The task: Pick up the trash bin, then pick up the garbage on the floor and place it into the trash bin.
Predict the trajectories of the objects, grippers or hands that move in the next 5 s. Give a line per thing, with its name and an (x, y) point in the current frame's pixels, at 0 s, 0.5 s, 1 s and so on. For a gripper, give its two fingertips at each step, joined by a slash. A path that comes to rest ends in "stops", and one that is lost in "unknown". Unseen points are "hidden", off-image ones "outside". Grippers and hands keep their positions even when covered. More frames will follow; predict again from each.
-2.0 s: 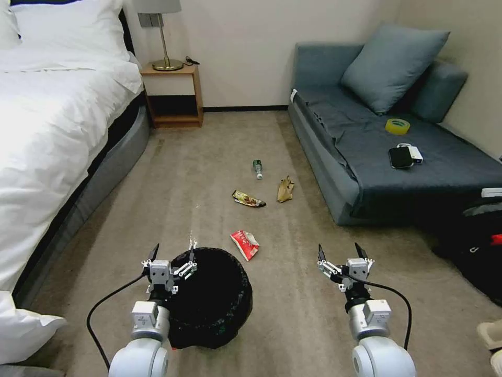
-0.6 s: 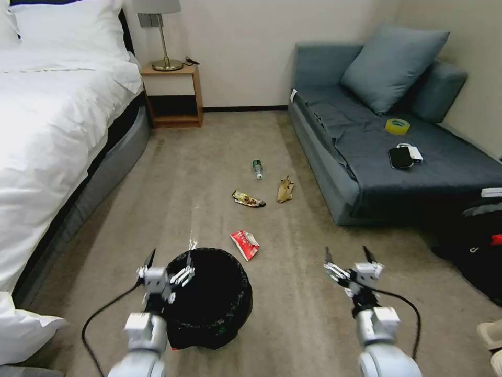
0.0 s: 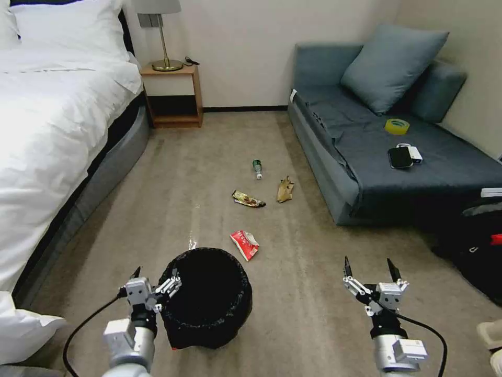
black-lined trash bin: (206, 298) (206, 298) (206, 298) (213, 299) (218, 297) (216, 289) (212, 279) (208, 271) (205, 268) (202, 266) (187, 264)
red and white snack bag: (246, 244) (246, 244) (246, 244) (246, 244) (246, 244) (246, 244) (246, 244) (246, 250) (246, 279) (246, 308) (245, 324)
crumpled brown paper bag: (285, 190) (285, 190) (285, 190) (285, 190) (285, 190) (285, 190) (285, 190) (286, 194) (289, 211) (292, 228) (294, 238)
yellow and brown wrapper: (249, 200) (249, 200) (249, 200) (249, 200) (249, 200) (249, 200) (249, 200) (249, 203) (249, 222) (249, 241) (249, 251)
robot's left gripper: (139, 271)/(176, 265) (155, 288)/(187, 280) (160, 296)/(189, 287) (175, 292)/(186, 289) (182, 287)/(184, 286) (173, 270)/(174, 270) (170, 264)/(172, 264) (168, 260)/(170, 260) (167, 260)/(169, 259) (164, 259)/(165, 258) (154, 254)/(155, 254)
robot's right gripper: (386, 262)/(346, 261) (385, 263)/(345, 261) (384, 269)/(345, 266) (386, 268)/(348, 264) (387, 269)/(348, 264) (382, 262)/(343, 260) (372, 261)/(332, 264) (368, 263)/(329, 268) (366, 264)/(328, 269) (363, 264)/(325, 269) (343, 266)/(308, 273)

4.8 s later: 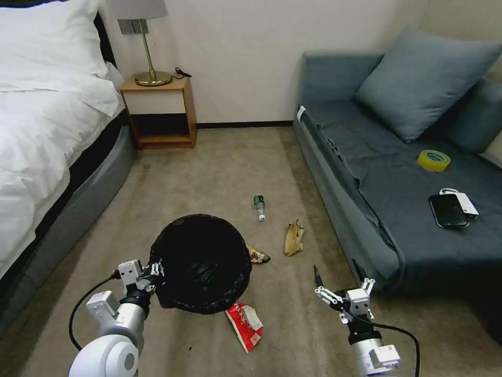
black-lined trash bin: (201, 264) (166, 265) (155, 264) (148, 264) (140, 264) (133, 265) (132, 266) (132, 267) (139, 266) (148, 265) (172, 265)
red and white snack bag: (246, 325) (245, 323) (245, 322) (245, 322) (245, 322) (245, 322) (243, 324) (242, 322) (247, 306) (252, 282) (256, 230)
robot's left gripper: (160, 256)/(161, 255) (124, 257)/(126, 256) (113, 255)/(114, 254) (110, 255)/(111, 255) (99, 258)/(100, 257) (91, 259)/(93, 258) (89, 260)/(90, 259) (89, 262)/(91, 261) (91, 261)/(93, 260) (109, 256)/(111, 255) (137, 254)/(138, 253)
robot's right gripper: (353, 263)/(316, 269) (306, 276)/(275, 286) (271, 295)/(244, 306) (276, 295)/(253, 309) (267, 296)/(247, 314) (258, 304)/(239, 324) (251, 314)/(238, 328) (246, 321)/(244, 324) (250, 315)/(249, 315) (260, 277)/(259, 277) (269, 222)/(269, 222)

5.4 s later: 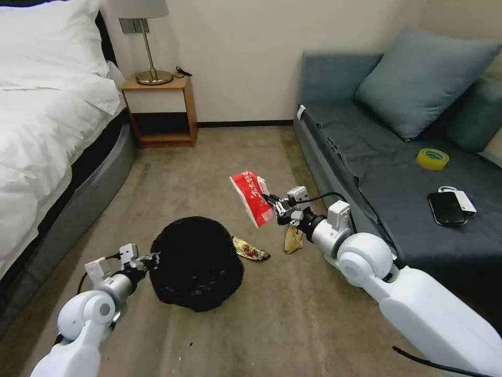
black-lined trash bin: (196, 264) (214, 270) (231, 276) (233, 278) (223, 273) (206, 267) (197, 266) (190, 264) (184, 261) (179, 258) (175, 255)
red and white snack bag: (253, 197) (238, 223) (224, 250) (224, 255) (226, 289) (209, 279) (201, 278) (194, 277) (190, 274) (185, 271) (181, 268)
robot's left gripper: (163, 250)/(164, 250) (188, 254)/(189, 254) (196, 258)/(198, 258) (198, 261)/(199, 260) (186, 259)/(187, 259) (168, 254)/(169, 254) (151, 251)/(152, 250) (152, 253)/(153, 252) (143, 249)/(145, 249) (138, 248)/(140, 247) (136, 246)/(138, 246)
robot's right gripper: (265, 196)/(265, 196) (237, 202)/(236, 202) (238, 248)/(238, 248) (240, 254)/(237, 257) (258, 232)/(241, 250) (310, 220)/(278, 239) (342, 238)/(305, 250) (343, 242)/(306, 256) (341, 243)/(304, 257) (336, 244)/(300, 258) (336, 243)/(301, 257)

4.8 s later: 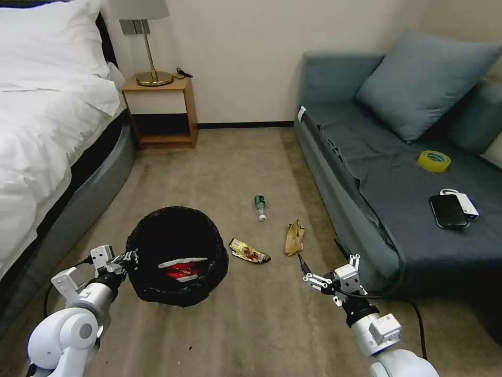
black-lined trash bin: (177, 256) (171, 254) (168, 252) (165, 250) (162, 250) (164, 251) (172, 251) (171, 253) (166, 256) stops
red and white snack bag: (183, 269) (178, 267) (175, 265) (173, 263) (169, 263) (172, 263) (180, 262) (178, 263) (174, 267) (173, 269) (172, 271)
crumpled brown paper bag: (294, 239) (296, 243) (296, 250) (298, 262) (300, 276) (303, 291) stops
yellow and brown wrapper: (249, 252) (249, 258) (249, 265) (248, 278) (249, 293) (249, 309) stops
robot's left gripper: (138, 247)/(139, 246) (132, 246)/(133, 246) (129, 244)/(130, 243) (128, 243)/(129, 242) (122, 243)/(124, 242) (124, 243)/(125, 243) (133, 242)/(134, 241) (133, 242)/(134, 241) (128, 246)/(129, 245) (128, 249)/(129, 248) (126, 251)/(127, 250)
robot's right gripper: (336, 243)/(301, 257) (333, 242)/(299, 256) (332, 240)/(298, 254) (331, 240)/(298, 253) (328, 239)/(295, 252) (322, 241)/(290, 253) (321, 241)/(293, 249) (305, 251)/(279, 258) (317, 275)/(291, 280) (322, 281)/(297, 285) (314, 285)/(295, 288)

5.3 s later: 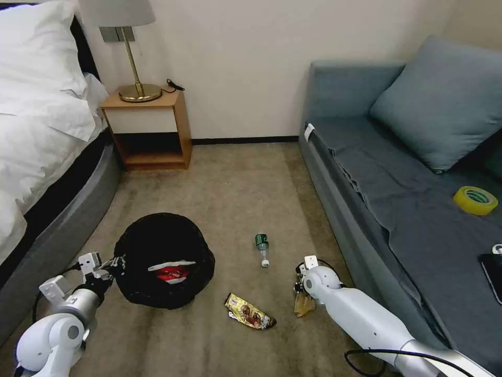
black-lined trash bin: (164, 260) (165, 261) (166, 259) (181, 252) (186, 260) (189, 265) (186, 263) (181, 260) (173, 257) (166, 254) (148, 252)
red and white snack bag: (172, 272) (173, 272) (173, 270) (187, 265) (191, 272) (194, 278) (192, 276) (185, 273) (178, 269) (170, 265) (154, 262)
crumpled brown paper bag: (304, 295) (304, 293) (304, 279) (296, 228) (236, 204) (184, 195) (165, 236) (167, 246) (168, 256) (170, 267) (155, 267)
robot's left gripper: (126, 252)/(128, 251) (127, 252)/(129, 252) (129, 250)/(131, 249) (144, 241)/(145, 241) (154, 246)/(155, 245) (155, 251)/(156, 251) (153, 251)/(154, 250) (147, 251)/(149, 250) (142, 249)/(143, 248) (133, 249)/(135, 248) (109, 244)/(110, 243)
robot's right gripper: (310, 287)/(297, 289) (304, 286)/(304, 286) (304, 271)/(304, 271) (297, 227)/(297, 227) (244, 188)/(244, 188) (173, 191)/(173, 191) (165, 232)/(165, 232) (171, 234)/(158, 243) (178, 232)/(147, 254) (227, 192)/(198, 210) (260, 239)/(240, 254)

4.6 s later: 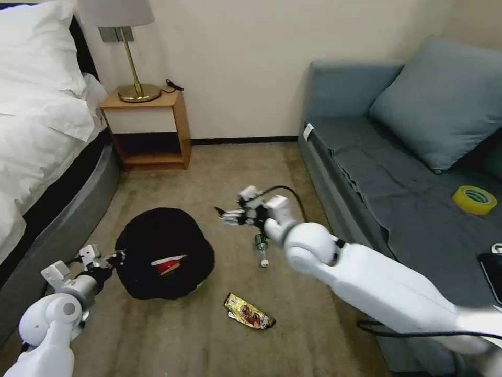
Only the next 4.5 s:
black-lined trash bin: (165, 254) (144, 251) (138, 256) (140, 256) stops
red and white snack bag: (169, 265) (150, 262) (144, 266) (147, 266) stops
crumpled brown paper bag: (170, 269) (151, 266) (146, 270) (148, 270) stops
robot's left gripper: (127, 248)/(128, 247) (106, 246)/(107, 246) (99, 252)/(101, 251) (105, 252)/(106, 251) stops
robot's right gripper: (246, 191)/(218, 209) (259, 249)/(241, 263) (276, 279)/(261, 292) (270, 297)/(255, 312) (257, 301)/(243, 317) (250, 304)/(236, 321) (250, 309)/(237, 329) (249, 314)/(240, 336) (246, 320)/(242, 330) (245, 321)/(245, 321)

